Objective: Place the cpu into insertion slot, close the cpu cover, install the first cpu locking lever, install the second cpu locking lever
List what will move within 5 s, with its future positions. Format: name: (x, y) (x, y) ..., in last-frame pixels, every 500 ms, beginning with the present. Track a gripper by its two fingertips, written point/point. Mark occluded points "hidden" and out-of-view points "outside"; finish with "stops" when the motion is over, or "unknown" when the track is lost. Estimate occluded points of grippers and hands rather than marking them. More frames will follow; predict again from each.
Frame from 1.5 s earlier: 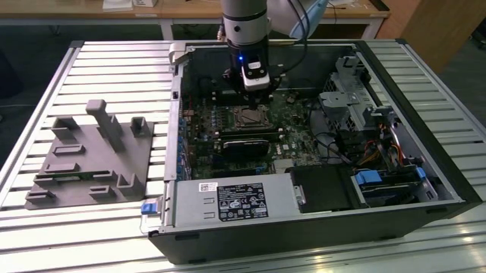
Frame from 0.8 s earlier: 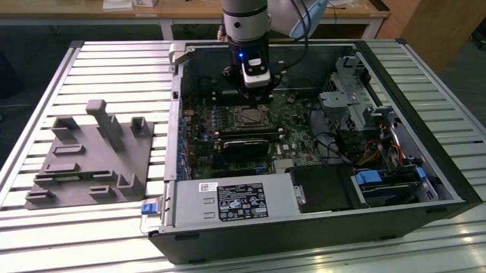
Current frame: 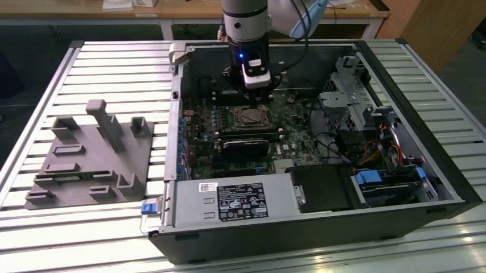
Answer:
gripper: (255, 111)/(255, 111) (256, 112)/(255, 112) (256, 113)/(255, 113) (256, 114)/(256, 114) (256, 115)/(256, 115) (256, 116)/(256, 116) (257, 118)/(257, 118) (257, 121)/(257, 121) stops

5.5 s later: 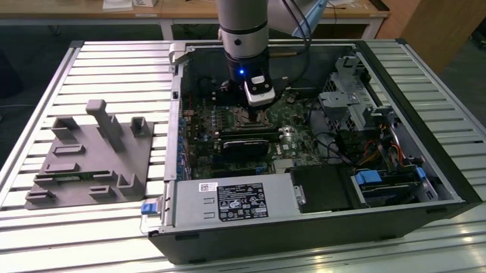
gripper: (255, 124)/(255, 124) (250, 125)/(250, 125) (249, 126)/(249, 126) (249, 128)/(249, 128) (248, 128)/(248, 128) (247, 128)/(247, 128) (246, 130)/(246, 130) stops

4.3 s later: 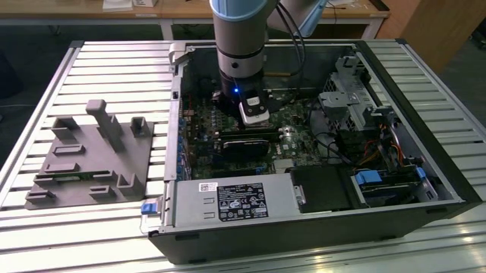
gripper: (244, 131)/(244, 131) (244, 131)/(244, 131) (244, 131)/(244, 131) (243, 131)/(243, 131) (241, 132)/(241, 132) (238, 131)/(238, 131) (237, 131)/(237, 130) (236, 129)/(236, 129) (236, 129)/(236, 129) (236, 124)/(236, 124) (237, 119)/(236, 119)

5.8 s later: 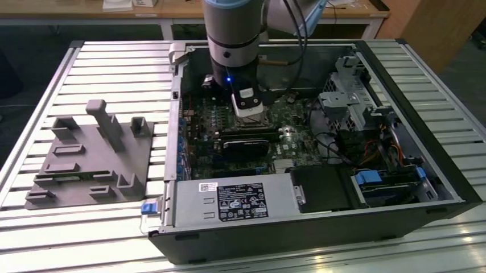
gripper: (238, 117)/(238, 117) (242, 117)/(242, 117) (247, 118)/(247, 118) (250, 118)/(250, 118) (250, 122)/(250, 122) (250, 125)/(249, 124) (247, 127)/(247, 127) (245, 128)/(244, 128) (243, 129)/(242, 129) stops

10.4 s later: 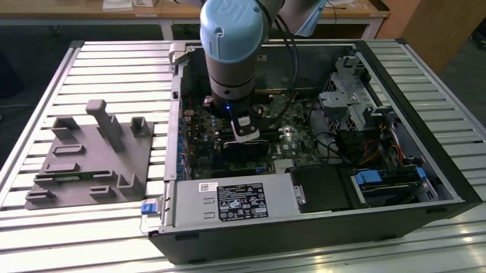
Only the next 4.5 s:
gripper: (235, 129)/(235, 129) (235, 126)/(235, 126) (235, 123)/(235, 123) (237, 125)/(237, 125) (244, 126)/(243, 126) (251, 126)/(251, 126) (252, 123)/(252, 123) (253, 121)/(253, 121) stops

